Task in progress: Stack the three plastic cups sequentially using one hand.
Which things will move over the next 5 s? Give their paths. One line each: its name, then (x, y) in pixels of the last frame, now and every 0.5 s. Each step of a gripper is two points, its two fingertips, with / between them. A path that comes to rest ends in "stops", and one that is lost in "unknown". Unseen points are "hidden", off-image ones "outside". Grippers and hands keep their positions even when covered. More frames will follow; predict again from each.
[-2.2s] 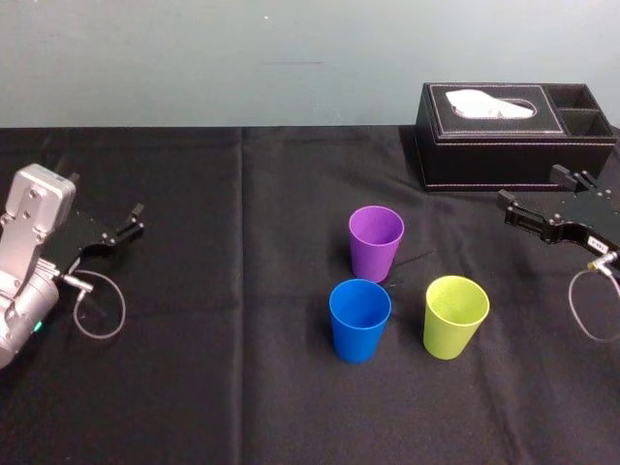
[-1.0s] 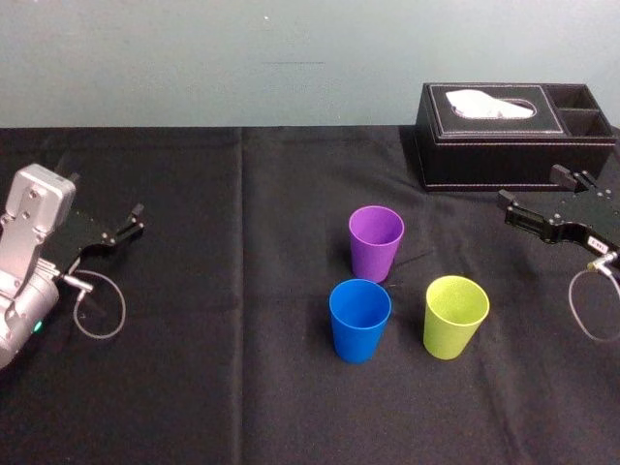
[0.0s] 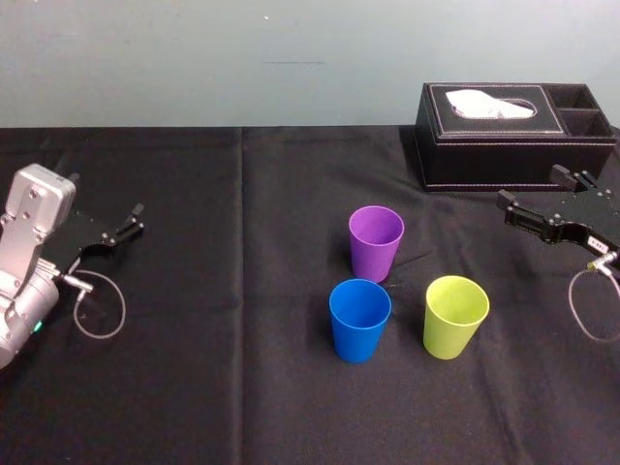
lime green plastic cup: (455, 316) (455, 316) (455, 316) (455, 316) (455, 316) (455, 316) (455, 316) (455, 316) (455, 316) (455, 316) (470, 296)
robot's right gripper: (500, 195)/(550, 174) (500, 195)/(550, 174) (501, 198)/(549, 177) (528, 236)/(576, 211) (516, 329)/(556, 289) (479, 352)/(515, 308) (451, 341)/(486, 298) (429, 334)/(464, 293) (433, 329)/(460, 297) (434, 328)/(460, 297) (444, 319)/(471, 288)

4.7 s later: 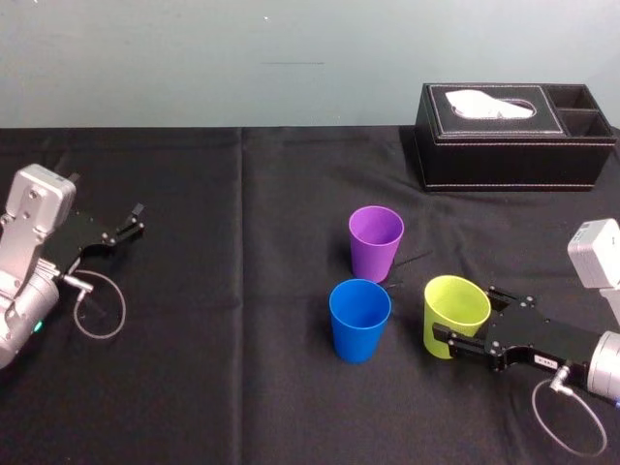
lime green plastic cup: (455, 316) (480, 284) (457, 254) (423, 225) (389, 197) (380, 199) (377, 207) (375, 236) stops
robot's right gripper: (435, 328)/(460, 297) (460, 297)/(489, 268) (433, 244)/(463, 215) (389, 205)/(419, 178) (365, 198)/(395, 172) (359, 207)/(388, 181) (359, 212)/(387, 186) (355, 216)/(394, 181) (355, 216)/(394, 181) (378, 238)/(419, 200) (404, 310)/(440, 263)

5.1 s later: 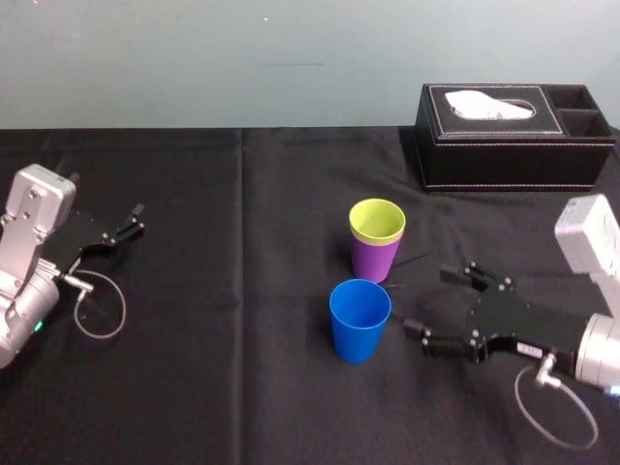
blue plastic cup: (359, 320) (359, 320) (359, 320) (359, 320) (359, 320) (357, 320) (357, 320) (368, 309) (385, 276) (390, 235) (394, 193)
robot's right gripper: (405, 324)/(439, 276) (389, 359)/(420, 309) (369, 351)/(401, 301) (350, 342)/(381, 294) (336, 337)/(367, 289) (340, 331)/(364, 293) (341, 329)/(363, 294) (346, 324)/(369, 290) (381, 272)/(409, 240) (398, 203)/(429, 174) (378, 186)/(408, 159)

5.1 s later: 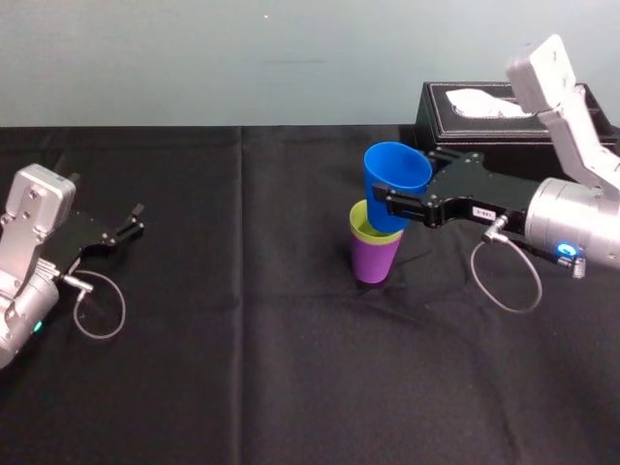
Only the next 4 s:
blue plastic cup: (395, 185) (389, 186) (385, 195) (383, 209) (377, 229) stops
robot's right gripper: (375, 187)/(405, 161) (368, 187)/(397, 160) (367, 197)/(395, 171) (366, 208)/(393, 182) (362, 211)/(399, 177) (362, 211)/(400, 175) (407, 191)/(452, 158) (487, 199)/(538, 173) (512, 219)/(563, 197)

